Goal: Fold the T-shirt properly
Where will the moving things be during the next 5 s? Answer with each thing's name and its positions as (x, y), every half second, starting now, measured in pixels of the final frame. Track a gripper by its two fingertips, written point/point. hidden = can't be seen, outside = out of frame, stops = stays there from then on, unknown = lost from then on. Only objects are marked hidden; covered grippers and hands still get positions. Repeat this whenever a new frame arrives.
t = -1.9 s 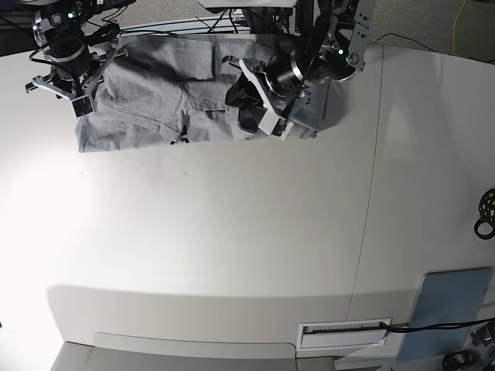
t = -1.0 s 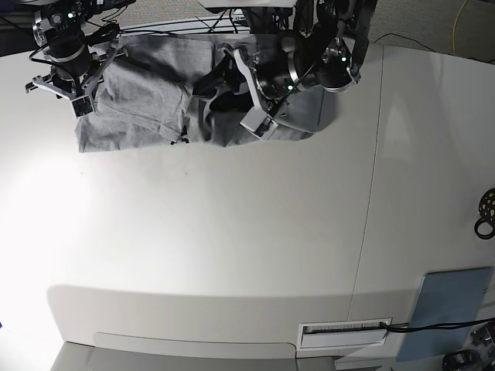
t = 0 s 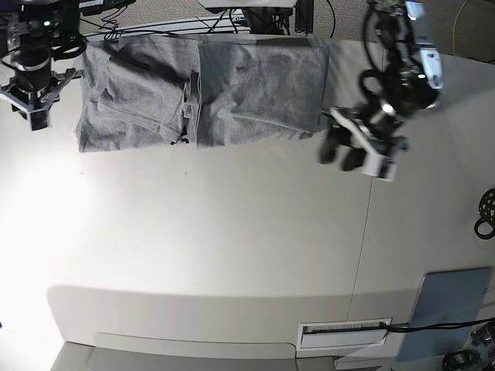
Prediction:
grey T-shirt with black lettering: (198, 93) (198, 93) (198, 93) (198, 93) (198, 93) (198, 93) (198, 93) (198, 93) (198, 93) (205, 93) (184, 95)
robot's left gripper: (341, 170)/(321, 163) (365, 166)/(347, 158) (355, 166)/(338, 157) (354, 163)/(337, 154) (353, 160)/(336, 151) (353, 160)/(336, 151) (353, 160)/(336, 151) (353, 160)/(336, 151) (353, 157)/(336, 148) (354, 157)/(336, 148) (356, 149)/(339, 140)
robot's right gripper: (43, 112)/(36, 113) (47, 94)/(41, 95) (61, 82)/(55, 83) (69, 84)/(45, 87) (93, 83)/(73, 81) (107, 84)/(89, 82) (120, 78)/(104, 78) (115, 78)/(109, 78) (118, 81)/(106, 82) (138, 83)/(126, 86) (118, 91)/(116, 91)

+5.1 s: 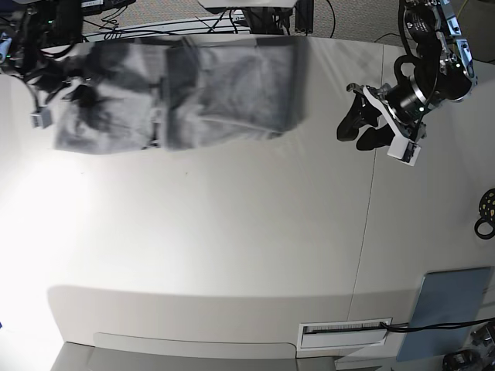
grey T-shirt with black lettering: (178, 95) (172, 100) (203, 100) (229, 97) (235, 96) (235, 96) (235, 96) (235, 96) (238, 97) (239, 100) (239, 104)
robot's left gripper: (358, 149)/(340, 139) (356, 126)/(339, 119) (315, 96)/(300, 88) (293, 83)/(278, 73) (293, 84)/(278, 73) (335, 114)/(319, 106) (300, 152)/(283, 141) (264, 138)/(247, 126) (324, 147)/(319, 145) (309, 117)/(305, 113) (273, 67)/(271, 64)
robot's right gripper: (98, 95)/(95, 95) (116, 113)/(113, 115) (200, 105)/(197, 107) (243, 94)/(239, 97) (294, 56)/(281, 71) (249, 99)/(232, 110) (139, 131)/(121, 134) (112, 124)/(94, 125) (112, 124)/(94, 125) (131, 123)/(114, 126) (187, 142)/(185, 142)

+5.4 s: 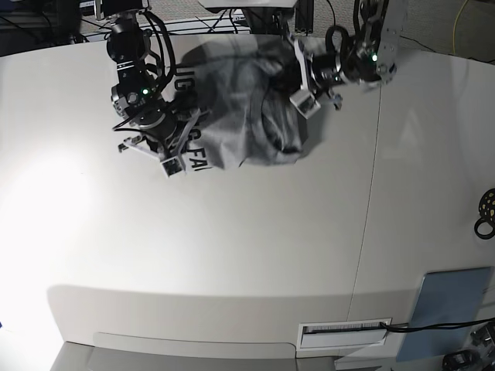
grey T-shirt with black lettering: (238, 107) (245, 136) (251, 160) (251, 158) (257, 154) (274, 138) stops
robot's left gripper: (282, 91)/(279, 89) (301, 165)/(299, 163) (305, 159)/(302, 156) (309, 119)/(303, 114) (318, 124)/(312, 119) (319, 125)/(313, 121) (319, 97)/(314, 90) (376, 92)/(371, 89) (386, 30)/(385, 30) outside outside
robot's right gripper: (182, 144)/(181, 145) (189, 100)/(188, 100) (154, 168)/(153, 168) (173, 197)/(172, 197) (193, 174)/(193, 175) (217, 116)/(216, 116) (204, 107)/(203, 107) (145, 109)/(144, 109) (111, 37)/(111, 37) outside outside

